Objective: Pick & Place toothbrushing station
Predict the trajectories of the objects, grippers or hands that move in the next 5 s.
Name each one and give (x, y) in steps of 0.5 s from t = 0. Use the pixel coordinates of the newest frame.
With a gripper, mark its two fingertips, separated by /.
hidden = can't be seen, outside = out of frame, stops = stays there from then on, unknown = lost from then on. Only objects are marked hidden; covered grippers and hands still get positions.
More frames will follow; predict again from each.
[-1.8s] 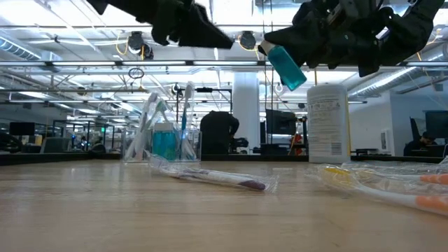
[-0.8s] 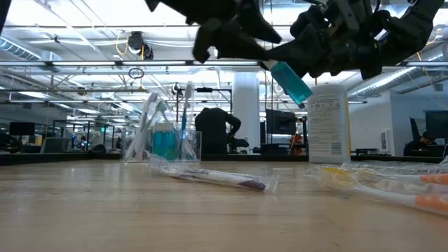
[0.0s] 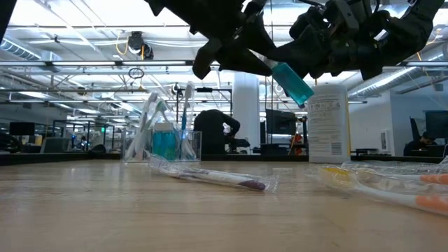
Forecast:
small blue mouthwash bottle: (289, 80) (286, 75) (286, 74) (286, 74) (286, 73) (286, 71) (258, 81) (214, 83) (171, 83) (166, 96) (160, 110)
robot's left gripper: (280, 57)/(271, 72) (281, 57)/(271, 72) (281, 56)/(275, 68) (282, 55)/(276, 66) (282, 56)/(276, 65) (279, 58)/(274, 67) (259, 79)/(251, 87) (217, 61)/(211, 66) (164, 78)/(161, 80) (163, 91)/(164, 93) (159, 104)/(159, 105)
robot's right gripper: (266, 57)/(262, 65) (265, 52)/(260, 60) (264, 47)/(260, 55) (264, 47)/(260, 55) (265, 44)/(258, 54) (265, 45)/(257, 56) (266, 44)/(257, 58) (267, 48)/(257, 62) stops

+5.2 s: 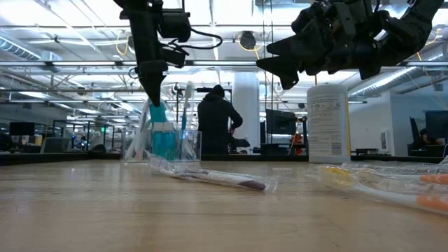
small blue mouthwash bottle: (158, 115) (157, 129) (158, 139) (158, 142) stops
robot's left gripper: (157, 106)/(157, 107) (158, 114)/(158, 114) (155, 128)/(155, 128) (159, 122)/(158, 123) (159, 80)/(158, 80) (146, 51)/(145, 48) (149, 71)/(147, 69) (157, 84)/(155, 82) (176, 89)/(169, 83) (182, 83)/(174, 77) (188, 103)/(174, 97)
robot's right gripper: (267, 50)/(257, 63) (267, 50)/(257, 63) (267, 51)/(258, 64) (267, 51)/(258, 64) (267, 51)/(258, 64) (267, 50)/(258, 63) (261, 44)/(254, 57) (262, 49)/(255, 61) (262, 50)/(255, 61) (260, 57)/(254, 65) (261, 77)/(257, 84)

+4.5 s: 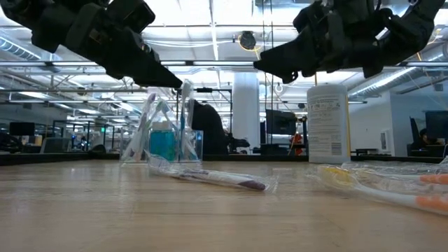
wrapped purple toothbrush: (213, 176) (213, 176) (216, 175) (219, 173) (223, 171) (213, 142) (195, 86) (182, 66) (181, 76) (189, 106) (195, 118)
robot's left gripper: (182, 83)/(174, 77) (188, 103)/(174, 97) (175, 156)/(161, 154) (163, 173)/(149, 173) (159, 172)/(155, 172) (168, 149)/(163, 151) (161, 61)/(157, 63) (164, 24)/(160, 26) (165, 49)/(161, 51) (179, 76)/(174, 77) (192, 94)/(187, 96)
robot's right gripper: (260, 57)/(254, 65) (261, 77)/(257, 84) stops

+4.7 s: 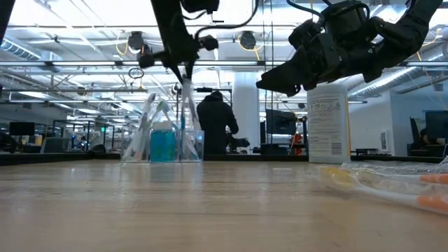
small blue mouthwash bottle: (160, 142) (167, 142) (174, 142) stops
wrapped purple toothbrush: (192, 118) (196, 119) (201, 120) stops
clear acrylic organizer: (163, 146) (170, 146) (176, 146) stops
robot's left gripper: (190, 84)/(185, 85) (194, 94)/(186, 97) (197, 84)/(183, 89) (187, 39)/(180, 46) (178, 44)/(179, 45) (176, 81)/(176, 81) (179, 87)/(179, 87) (174, 61)/(174, 61) (181, 91)/(181, 91) (186, 96)/(186, 96) (186, 61)/(186, 61)

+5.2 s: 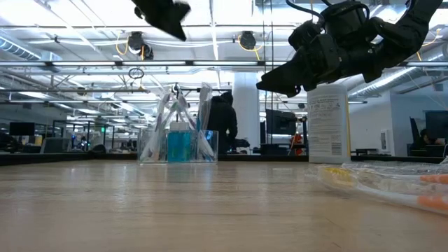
wrapped green toothbrush: hidden hidden hidden hidden hidden hidden (73, 72) (162, 55) (162, 85) (157, 91) (155, 83)
robot's left gripper: (185, 40)/(186, 40) (157, 53)/(155, 52) (63, 101)/(27, 90) outside outside outside (13, 121)/(4, 121) (125, 69)/(122, 71) (150, 57)/(148, 59) (150, 58)/(148, 59) (146, 50)/(144, 51)

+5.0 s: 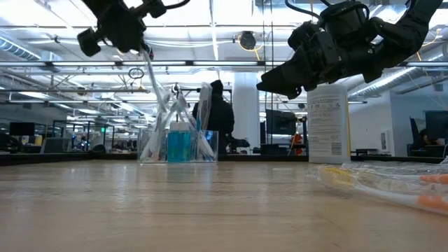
wrapped green toothbrush: (155, 83) (141, 95) (141, 109) (145, 121) (148, 124) (150, 124) (153, 124) stops
robot's left gripper: (146, 50)/(144, 51) (140, 65)/(138, 66) (139, 75)/(137, 76) (149, 91)/(147, 91) (152, 98)/(147, 99) (158, 91)/(144, 95) (152, 54)/(143, 64) (114, 49)/(117, 49) (140, 46)/(131, 38) (145, 42)/(136, 34) (145, 41)/(137, 30)
robot's right gripper: (261, 79)/(257, 86) (261, 79)/(257, 86) (262, 79)/(257, 86) (262, 79)/(257, 86) (262, 79)/(257, 86) (262, 79)/(257, 86) (261, 78)/(257, 86) (261, 77)/(257, 85) (254, 57)/(253, 66) (251, 57)/(249, 67) (351, 126)/(353, 133)

